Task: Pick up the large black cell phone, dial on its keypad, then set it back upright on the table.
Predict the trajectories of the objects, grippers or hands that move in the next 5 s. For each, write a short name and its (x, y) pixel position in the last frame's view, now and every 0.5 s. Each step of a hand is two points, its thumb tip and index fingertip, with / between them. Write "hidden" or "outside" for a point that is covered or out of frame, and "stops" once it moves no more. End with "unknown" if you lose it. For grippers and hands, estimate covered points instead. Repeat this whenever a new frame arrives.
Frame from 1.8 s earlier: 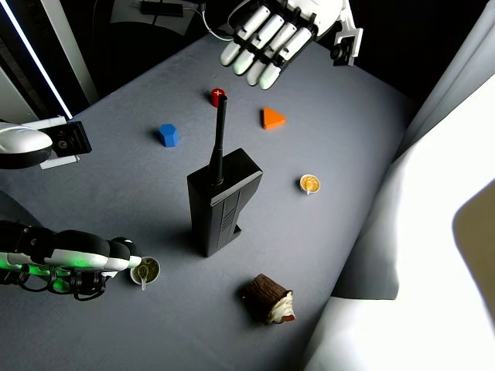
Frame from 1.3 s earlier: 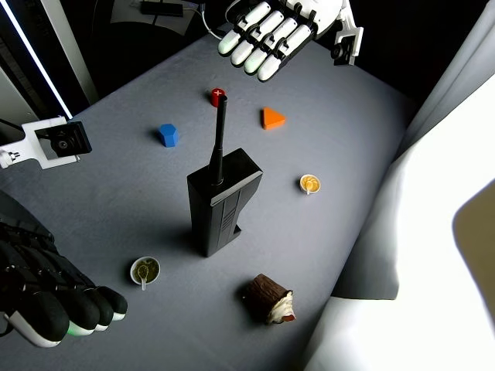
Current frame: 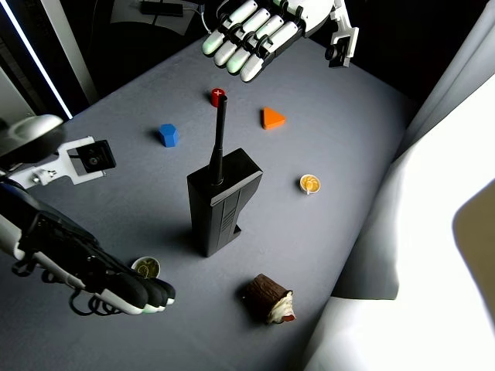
left robot hand: (63, 125)/(144, 302) (101, 111)/(186, 267) (113, 119)/(190, 273) (125, 127)/(193, 277) (139, 130)/(197, 279) (159, 130)/(217, 270) (178, 133)/(235, 264) (192, 143)/(242, 267) (198, 143)/(249, 262) (207, 150)/(257, 266) (217, 149)/(267, 244)
right robot hand: (221, 11)/(206, 51) (207, 6)/(195, 44) (202, 7)/(186, 43) (196, 8)/(178, 42) (196, 13)/(177, 46) (208, 21)/(197, 59) (219, 29)/(215, 71) (223, 34)/(225, 78) (225, 38)/(230, 81) (227, 41)/(232, 85) (227, 43)/(232, 87)

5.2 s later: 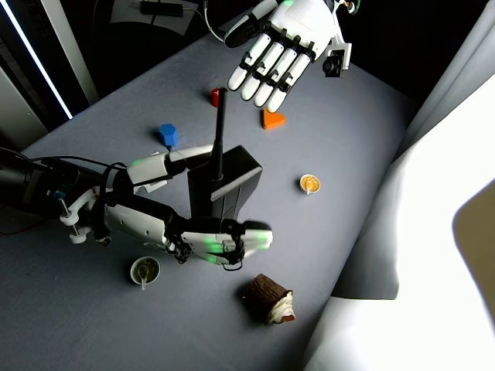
large black cell phone: (221, 193) (217, 188) (211, 154) (173, 128) (157, 113) (154, 104) (152, 96) (148, 92) (145, 91) (149, 90) (147, 94)
left robot hand: (220, 148)/(271, 233) (224, 148)/(260, 184) (214, 113)/(254, 138) (143, 89)/(222, 95) (113, 75)/(208, 72) (111, 69)/(206, 62) (109, 63)/(204, 53) (105, 59)/(200, 48) (101, 58)/(197, 46) (105, 57)/(200, 44) (105, 59)/(200, 48)
right robot hand: (227, 43)/(231, 88) (226, 45)/(230, 87) (227, 44)/(234, 86) (248, 43)/(233, 92) (255, 48)/(229, 98) (252, 56)/(223, 102) (249, 65)/(217, 107) (241, 65)/(206, 100) (242, 63)/(207, 92) (280, 67)/(258, 113) (239, 62)/(203, 97)

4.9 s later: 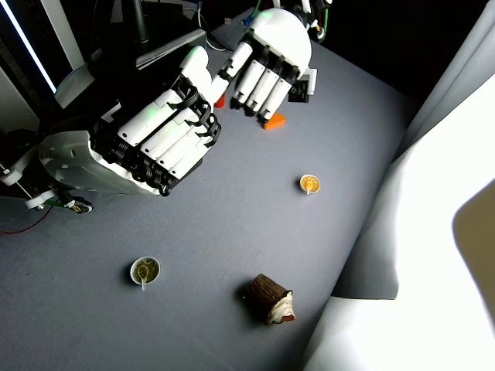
large black cell phone: (148, 94) (143, 92) (148, 105) (161, 144) (172, 158) (181, 164) (191, 170) (202, 142) (205, 140) (205, 138) (204, 135)
left robot hand: (106, 60)/(201, 49) (100, 58)/(196, 46) (105, 69)/(200, 57) (116, 113)/(208, 113) (135, 124)/(216, 133) (155, 124)/(224, 141) (175, 124)/(231, 149) (173, 103)/(244, 114) (173, 101)/(248, 113) (173, 99)/(247, 112) (172, 96)/(246, 109)
right robot hand: (243, 63)/(207, 100) (222, 57)/(185, 82) (235, 53)/(201, 80) (203, 49)/(161, 81) (186, 46)/(163, 92) (176, 44)/(181, 105) (166, 43)/(199, 117) (179, 54)/(224, 132) (223, 66)/(259, 146) (239, 68)/(269, 147) (246, 67)/(273, 145)

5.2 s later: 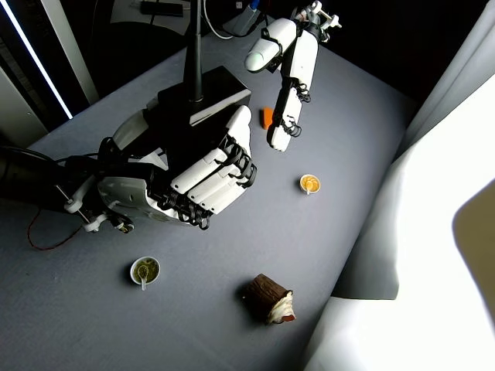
large black cell phone: (204, 134) (200, 145) (196, 155) (195, 166) (195, 170) (189, 177) (182, 180) (177, 183) (176, 184) stops
left robot hand: (172, 95)/(246, 107) (175, 102)/(240, 119) (178, 109)/(234, 131) (182, 118)/(233, 144) (182, 122)/(233, 149) (180, 130)/(227, 157) (172, 133)/(219, 160) (165, 137)/(213, 164) (164, 137)/(213, 164) (162, 139)/(212, 165) (163, 141)/(215, 172)
right robot hand: (249, 66)/(274, 145) (244, 62)/(270, 143) (239, 57)/(267, 142) (234, 58)/(261, 142) (231, 57)/(260, 141) (230, 53)/(258, 139) (230, 54)/(256, 138) (230, 53)/(256, 138) (229, 53)/(256, 138) (228, 50)/(255, 136) (227, 47)/(254, 134)

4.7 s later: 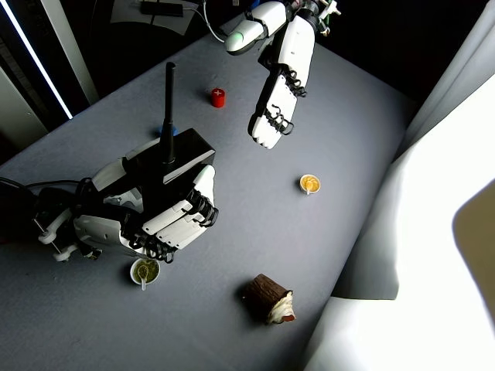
large black cell phone: (175, 186) (175, 188) (175, 189) (174, 190) (165, 189) (156, 188) stops
left robot hand: (162, 140)/(211, 166) (164, 141)/(217, 177) (166, 143)/(223, 187) (163, 142)/(227, 199) (142, 132)/(222, 215) (121, 123)/(218, 231) (101, 120)/(216, 230) (97, 118)/(215, 229) (91, 116)/(212, 231) (61, 95)/(198, 226) (17, 49)/(151, 162)
right robot hand: (227, 49)/(254, 135) (227, 46)/(254, 134) (226, 44)/(254, 133) (225, 41)/(254, 131) (223, 36)/(252, 129) (221, 32)/(250, 127) (220, 32)/(250, 127) (219, 35)/(247, 127) (217, 39)/(245, 129) stops

